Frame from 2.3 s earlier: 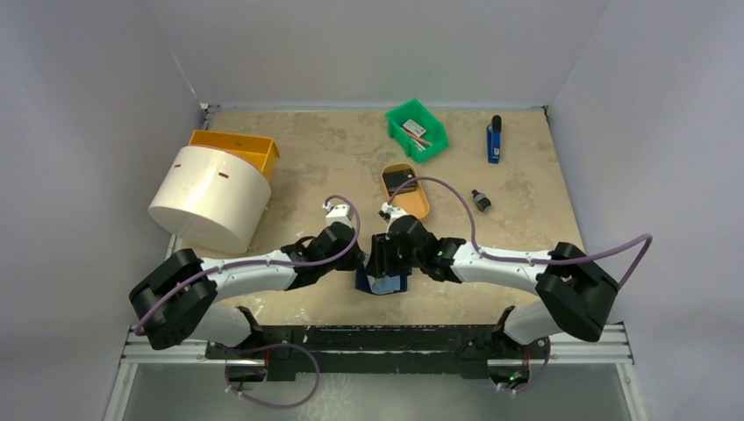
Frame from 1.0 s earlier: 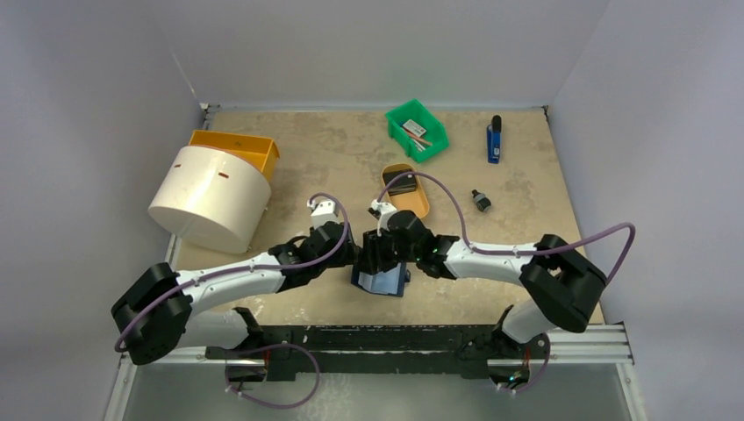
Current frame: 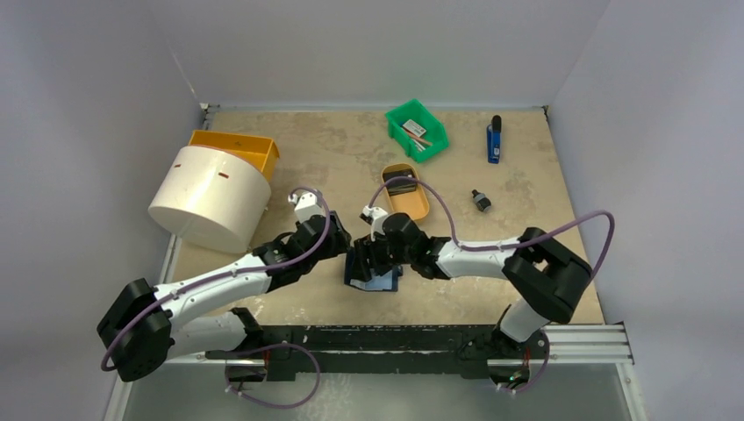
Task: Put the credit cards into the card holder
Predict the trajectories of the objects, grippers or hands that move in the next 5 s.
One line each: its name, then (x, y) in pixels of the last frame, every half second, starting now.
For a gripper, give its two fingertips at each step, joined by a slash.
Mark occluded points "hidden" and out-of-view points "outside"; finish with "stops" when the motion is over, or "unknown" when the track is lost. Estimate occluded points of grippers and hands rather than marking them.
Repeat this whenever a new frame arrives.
robot's left gripper: (332, 239)/(348, 236) (336, 237)/(351, 232) (339, 236)/(357, 232) (345, 240)/(363, 236) (344, 246)/(360, 243) (348, 251)/(349, 251) (351, 250)/(353, 249) (352, 251)/(353, 250) (356, 250)/(357, 249) (356, 246)/(357, 246) (349, 245)/(351, 244)
robot's right gripper: (348, 275)/(363, 265) (351, 267)/(364, 258) (361, 269)/(375, 261) (357, 270)/(370, 262) (348, 273)/(359, 264) (355, 265)/(367, 256) (385, 270)/(400, 267) (394, 271)/(409, 269) (387, 266)/(405, 265) (385, 263)/(396, 261) (384, 263)/(385, 262)

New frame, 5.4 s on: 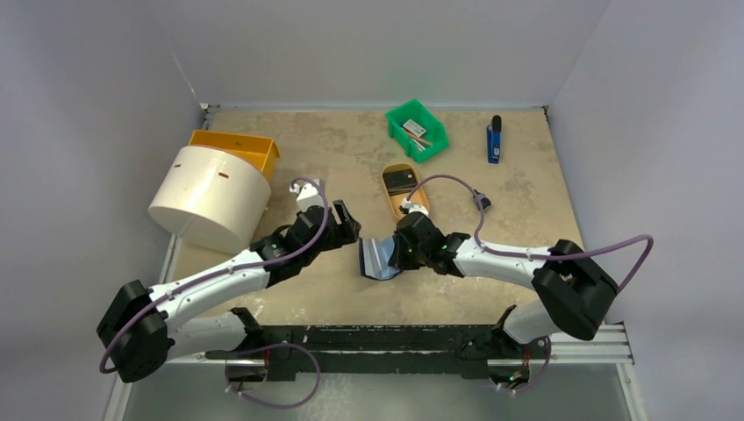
robot's left gripper: (337, 231)/(359, 226) (360, 245)/(382, 243) (365, 251)/(367, 251) stops
robot's right gripper: (392, 262)/(392, 262) (392, 261)/(393, 261) (392, 262)/(393, 262) (388, 262)/(399, 262) (391, 257)/(407, 259) (396, 255)/(412, 259) (397, 254)/(413, 258) (398, 250)/(415, 256) (397, 250)/(413, 255) (389, 250)/(405, 253) (385, 254)/(401, 255)

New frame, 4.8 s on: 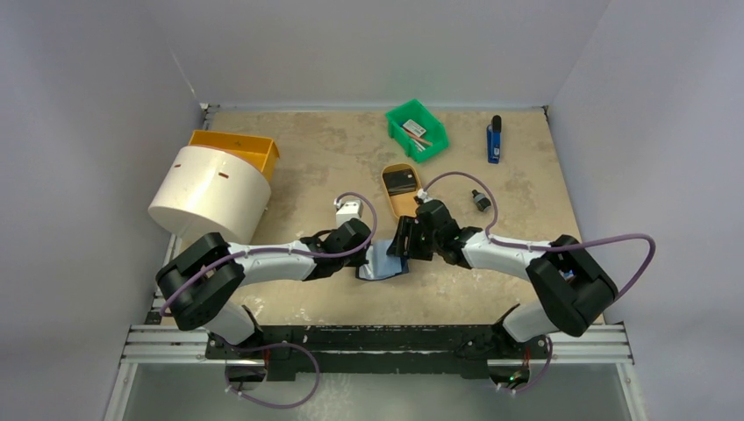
robot's left gripper: (363, 253)/(364, 254) (363, 253)/(364, 253) (363, 253)/(364, 253) (363, 253)/(364, 253) (363, 253)/(364, 253) (363, 253)/(365, 253) (363, 253)/(365, 253) (346, 246)/(364, 245) (371, 245)/(385, 244) (376, 254)/(382, 254) (374, 252)/(376, 252)
robot's right gripper: (388, 252)/(404, 254) (379, 255)/(395, 256) (384, 253)/(400, 255) (393, 251)/(410, 254) (397, 253)/(413, 257) (391, 252)/(406, 254) (384, 253)/(392, 254) stops

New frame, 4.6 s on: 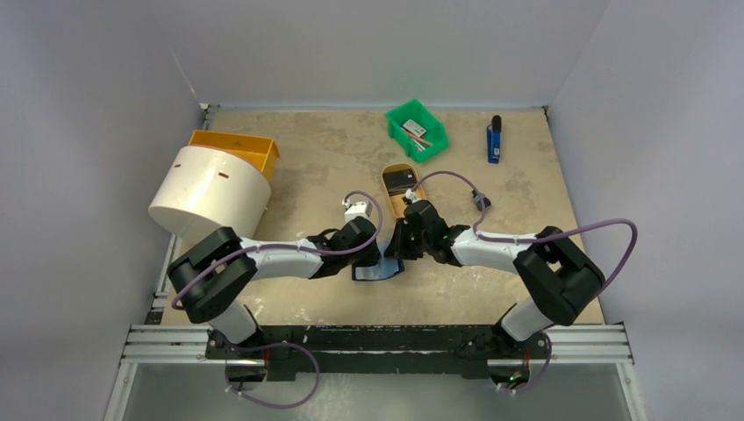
robot's left gripper: (375, 255)/(380, 255) (373, 252)/(376, 252) (373, 251)/(375, 251) (373, 251)/(376, 251) (357, 247)/(371, 247) (381, 246)/(391, 245) (375, 254)/(387, 253) (357, 249)/(367, 249) (340, 244)/(354, 243) (377, 249)/(383, 249) (374, 254)/(375, 254)

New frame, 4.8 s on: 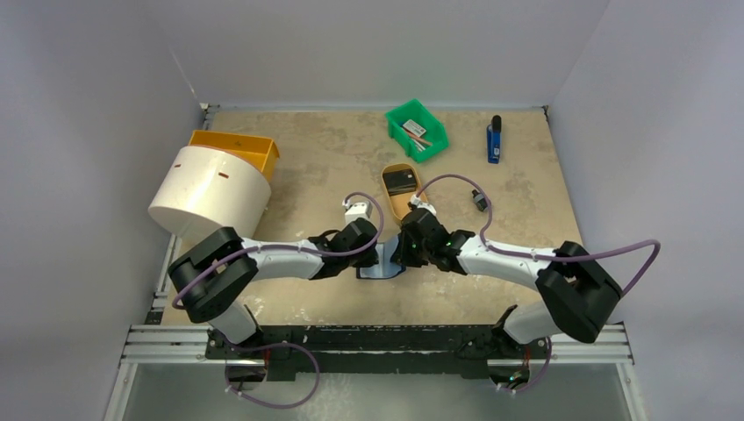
robot's left gripper: (375, 255)/(376, 255) (372, 253)/(373, 253) (372, 253)/(373, 253) (364, 255)/(365, 255) (363, 254)/(364, 254) (360, 256)/(361, 256) stops
robot's right gripper: (394, 259)/(395, 259) (399, 267)/(418, 269) (387, 253)/(395, 252) (387, 257)/(394, 258) (388, 259)/(396, 260) (388, 258)/(397, 259) (396, 258)/(406, 259) (393, 240)/(404, 241) (405, 180)/(418, 192) (394, 175)/(405, 190) (396, 182)/(406, 197)

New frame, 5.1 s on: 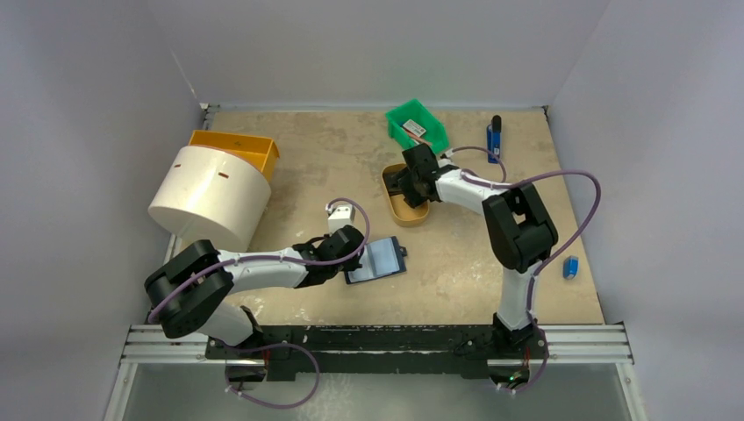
black credit card: (399, 180) (399, 180) (399, 180) (399, 180) (399, 180) (399, 180) (399, 180) (402, 170) (401, 176) (385, 243) (379, 257)
robot's right gripper: (396, 183)/(406, 198) (397, 180)/(406, 195) (398, 182)/(405, 194) (399, 184)/(404, 191) (400, 185)/(403, 190) (403, 188)/(405, 192) (403, 183)/(404, 183) (406, 173)/(406, 173) (412, 190)/(412, 190) (392, 251)/(392, 251) (383, 258)/(383, 258)

